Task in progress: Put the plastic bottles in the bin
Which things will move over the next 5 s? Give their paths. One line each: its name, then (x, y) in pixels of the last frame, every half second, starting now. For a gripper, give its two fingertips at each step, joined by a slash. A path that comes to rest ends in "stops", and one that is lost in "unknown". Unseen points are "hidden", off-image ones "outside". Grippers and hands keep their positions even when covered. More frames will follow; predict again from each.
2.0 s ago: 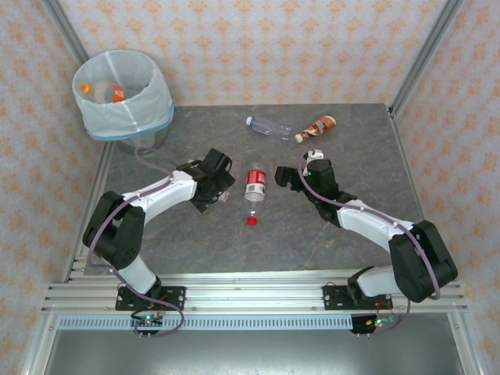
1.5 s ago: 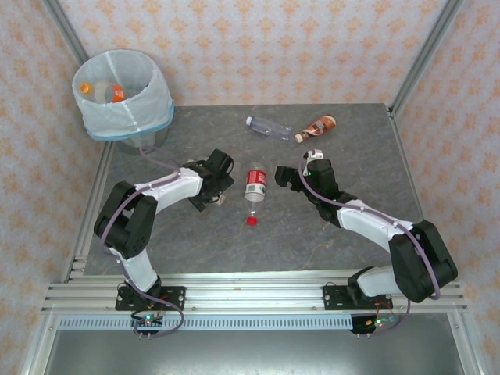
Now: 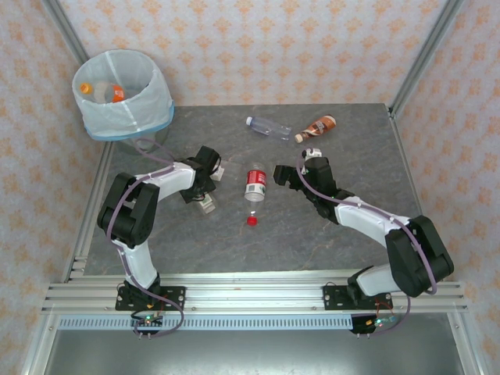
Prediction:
clear bottle with pale label: (197, 190) (195, 188) (189, 180) (180, 164) (175, 148) (169, 132) (163, 102) (152, 64) (130, 51) (110, 53) (104, 67)
orange-label soda bottle: (109, 93) (109, 93) (109, 93) (109, 93) (109, 93) (109, 93) (109, 93) (109, 93) (109, 93) (103, 91) (93, 90)
robot's left gripper: (190, 195)/(204, 188) (189, 194)/(203, 188) (182, 185)/(196, 178) (175, 172)/(190, 164) (168, 159)/(183, 152) (164, 139)/(179, 130) (160, 112)/(175, 103) (145, 73)/(162, 64) (121, 54)/(138, 45) (104, 69)/(118, 60) (89, 64)/(106, 51)
robot's right gripper: (279, 168)/(303, 171) (278, 168)/(302, 171) (271, 167)/(294, 169) (265, 161)/(287, 160) (259, 164)/(281, 158) (251, 168)/(273, 158) (255, 167)/(277, 157) (258, 166)/(281, 157) (260, 165)/(284, 156) (262, 166)/(286, 157) (264, 170)/(289, 161)

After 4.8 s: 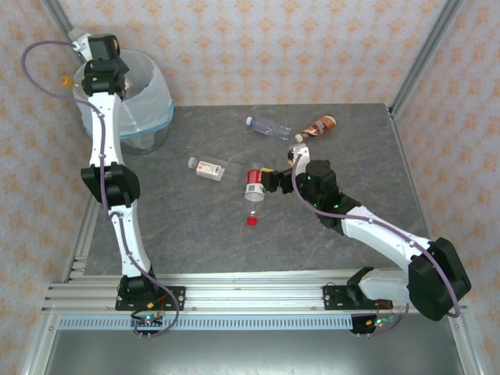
clear bottle with pale label: (102, 60) (108, 78) (114, 95) (117, 95) (125, 89) (126, 87) (127, 87) hidden (128, 87) stops
orange-label soda bottle: (94, 89) (93, 91) (92, 92) (98, 87) (103, 72) (114, 73) stops
robot's left gripper: (96, 71)/(109, 61) (97, 68)/(122, 51) (61, 74)/(89, 52) (78, 82)/(100, 62) (117, 63)/(142, 52) (89, 66)/(116, 51) (111, 75)/(137, 63) (132, 97)/(156, 82) (156, 128)/(178, 114) (155, 135)/(177, 120) (152, 137)/(174, 121)
robot's right gripper: (264, 169)/(288, 161) (265, 169)/(289, 160) (265, 168)/(290, 159) (264, 170)/(289, 162) (262, 173)/(287, 165) (263, 173)/(287, 165) (277, 159)/(302, 160) (302, 151)/(325, 163) (302, 134)/(322, 148) (300, 130)/(319, 144) (300, 128)/(316, 141)

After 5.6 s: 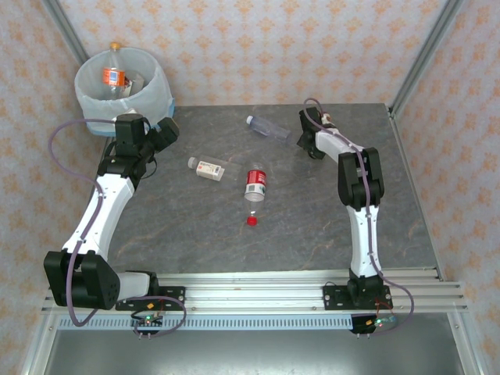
brown coffee bottle: (319, 129) (322, 130) (325, 132) (328, 134) (310, 134) (279, 136) (259, 139) (250, 139) (250, 138) (249, 138) (245, 138)
robot's left gripper: (146, 142)/(170, 126) (145, 144)/(169, 127) (147, 144)/(170, 127) (157, 141)/(179, 125) (185, 141)/(207, 128) (230, 135)/(251, 129) (242, 130)/(262, 124) (251, 131)/(267, 128) (252, 131)/(264, 128) (250, 131)/(261, 128) (245, 131)/(257, 128)
robot's right gripper: (307, 143)/(319, 151) (311, 145)/(321, 150) (315, 151)/(321, 153) (318, 157)/(324, 159) (303, 157)/(309, 159) (273, 164)/(278, 165) (256, 168)/(260, 168) (251, 167)/(255, 166) (250, 166)/(254, 165) (249, 167)/(256, 165) (250, 171)/(265, 165)

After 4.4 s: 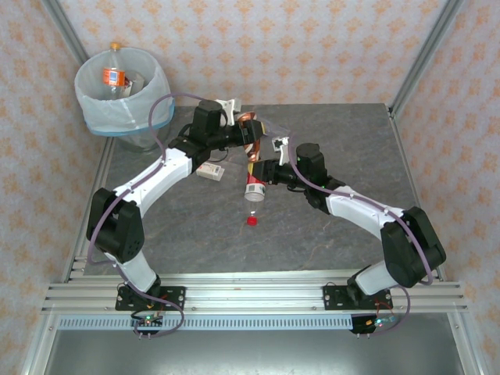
brown coffee bottle: (250, 138) (246, 138) (235, 136) (212, 132) (182, 111) (152, 80) (127, 61) (117, 64) hidden hidden hidden
robot's left gripper: (251, 130)/(262, 128) (246, 131)/(258, 128) (234, 128)/(246, 124) (204, 123)/(218, 119) (164, 105)/(179, 99) (132, 69)/(149, 61) (103, 45)/(120, 37) (103, 55)/(117, 46) (118, 65)/(142, 51) (136, 62)/(163, 49) (161, 112)/(187, 97)
robot's right gripper: (249, 166)/(255, 165) (249, 171)/(262, 166) (263, 161)/(287, 156) (285, 155)/(311, 160) (287, 155)/(313, 160) (290, 156)/(315, 163) (299, 159)/(324, 167) (305, 159)/(330, 169) (306, 159)/(330, 170) (304, 161)/(327, 172) (300, 165)/(323, 175)

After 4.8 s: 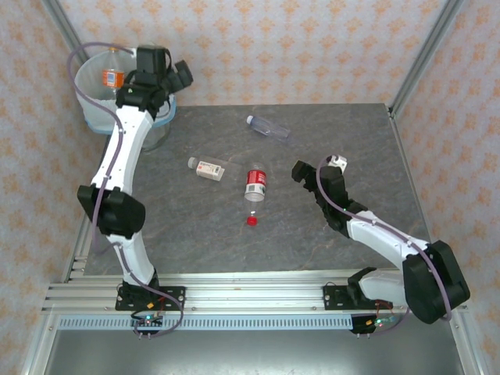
clear square bottle with white label: (215, 170) (215, 170) (215, 170) (215, 170) (214, 172) (212, 173) (210, 173) (208, 173) (208, 165) (208, 155) (203, 144)
robot's left gripper: (152, 84)/(180, 71) (172, 137)/(195, 119) (194, 166)/(212, 146) (203, 180)/(219, 161) (208, 182)/(225, 165) (197, 189)/(219, 179) (194, 178)/(213, 172) (200, 174)/(213, 170) (199, 166)/(213, 162) (201, 154)/(215, 149) (197, 144)/(212, 138)
robot's right gripper: (301, 164)/(324, 174) (299, 165)/(323, 175) (297, 165)/(321, 175) (297, 165)/(321, 175) (298, 164)/(321, 174) (298, 164)/(321, 174) (297, 165)/(320, 175) (296, 165)/(319, 175) (292, 165)/(315, 173) (273, 171)/(296, 173) (261, 171)/(283, 167)

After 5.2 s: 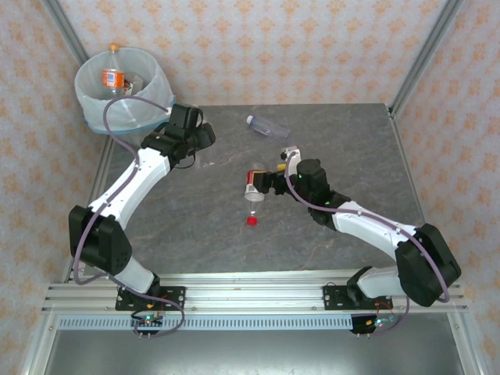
clear square bottle with white label: (200, 140) (180, 127) (164, 91) (140, 60) (121, 51) (122, 59) (128, 71) (133, 80) hidden (134, 83) (134, 83)
robot's left gripper: (192, 139)/(207, 134) (167, 126)/(183, 119) (146, 94)/(162, 85) (124, 56)/(140, 47) (99, 44)/(116, 35) (108, 65)/(122, 56) (113, 65)/(136, 51) (122, 65)/(148, 51) (146, 66)/(175, 56) (168, 96)/(196, 87) (173, 117)/(198, 105)
robot's right gripper: (255, 173)/(278, 167) (243, 177)/(265, 166) (242, 179)/(263, 166) (245, 178)/(266, 165) (248, 177)/(271, 165) (250, 178)/(273, 166) (250, 178)/(273, 166) (252, 176)/(276, 166) (260, 167)/(286, 162) (267, 167)/(292, 169) (246, 191)/(272, 192)

